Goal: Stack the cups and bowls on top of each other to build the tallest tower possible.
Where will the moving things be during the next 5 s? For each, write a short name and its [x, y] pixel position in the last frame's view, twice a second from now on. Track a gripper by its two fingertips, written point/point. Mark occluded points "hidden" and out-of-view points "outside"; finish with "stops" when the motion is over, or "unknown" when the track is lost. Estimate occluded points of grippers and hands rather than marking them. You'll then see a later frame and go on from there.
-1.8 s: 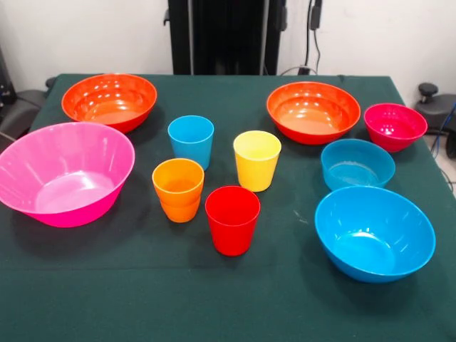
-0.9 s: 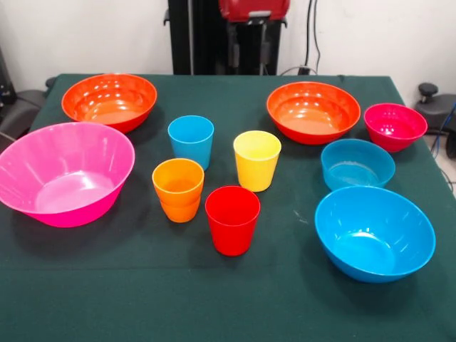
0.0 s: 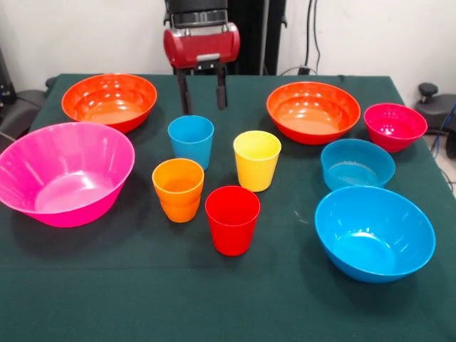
gripper: [222, 106]/[198, 110] [237, 123]/[213, 129] [246, 127]/[223, 134] [239, 124]/[216, 131] [229, 117]/[208, 124] [232, 121]/[212, 128] [228, 125]/[209, 133] [225, 125]/[206, 133] [223, 131]/[204, 138] [221, 134]/[203, 141] [214, 133]/[202, 138]

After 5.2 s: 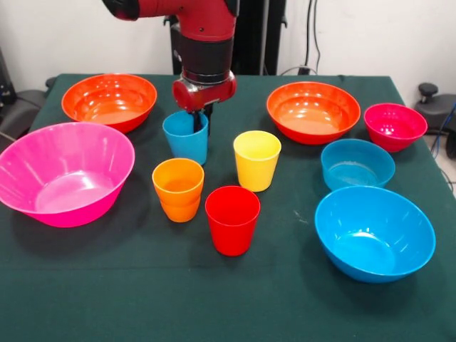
blue plastic cup: [187, 138] [195, 136] [180, 128] [143, 114] [131, 96] [149, 100] [125, 116] [103, 133] [96, 151] [84, 167] [71, 177]
gripper: [205, 138]/[205, 138] [218, 138]/[218, 138] [201, 130]/[201, 130] [160, 115]/[160, 115] [170, 94]/[170, 94] [181, 104]/[181, 104] [146, 120]/[146, 120] [131, 133]/[131, 133] [126, 154]/[126, 154] [112, 169]/[112, 169] [102, 177]/[102, 177]

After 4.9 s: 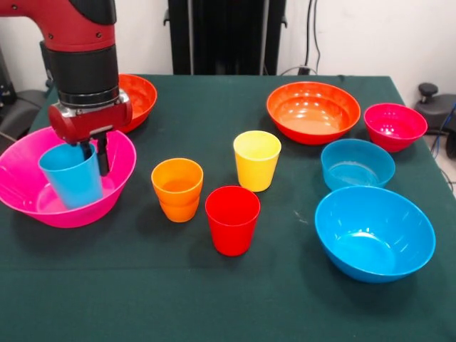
blue plastic cup: [73, 176] [66, 182] [66, 180] [64, 175] [62, 174] stops
gripper: [106, 174]/[106, 174] [98, 181]/[98, 181] [93, 182]/[93, 182] [90, 172]/[90, 172] [88, 171]/[88, 171] [88, 171]/[88, 171] [99, 168]/[76, 178] [94, 166]/[71, 175] [87, 150]/[63, 158] [86, 138]/[60, 147] [100, 108]/[76, 116]

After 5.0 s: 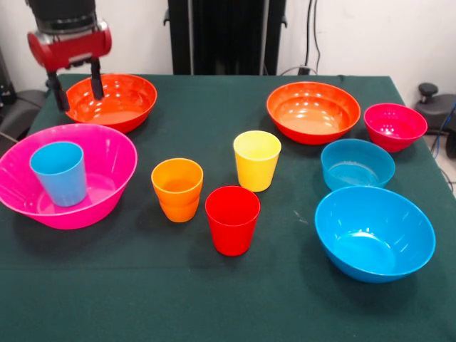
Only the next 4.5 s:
gripper: [100, 100]/[75, 109] [86, 72]/[61, 80] [87, 75]/[63, 82] [94, 84]/[73, 92] [95, 98]/[75, 107] [94, 112]/[74, 120] [98, 118]/[78, 127] [99, 124]/[80, 133] [99, 132]/[80, 141] [99, 133]/[80, 142]

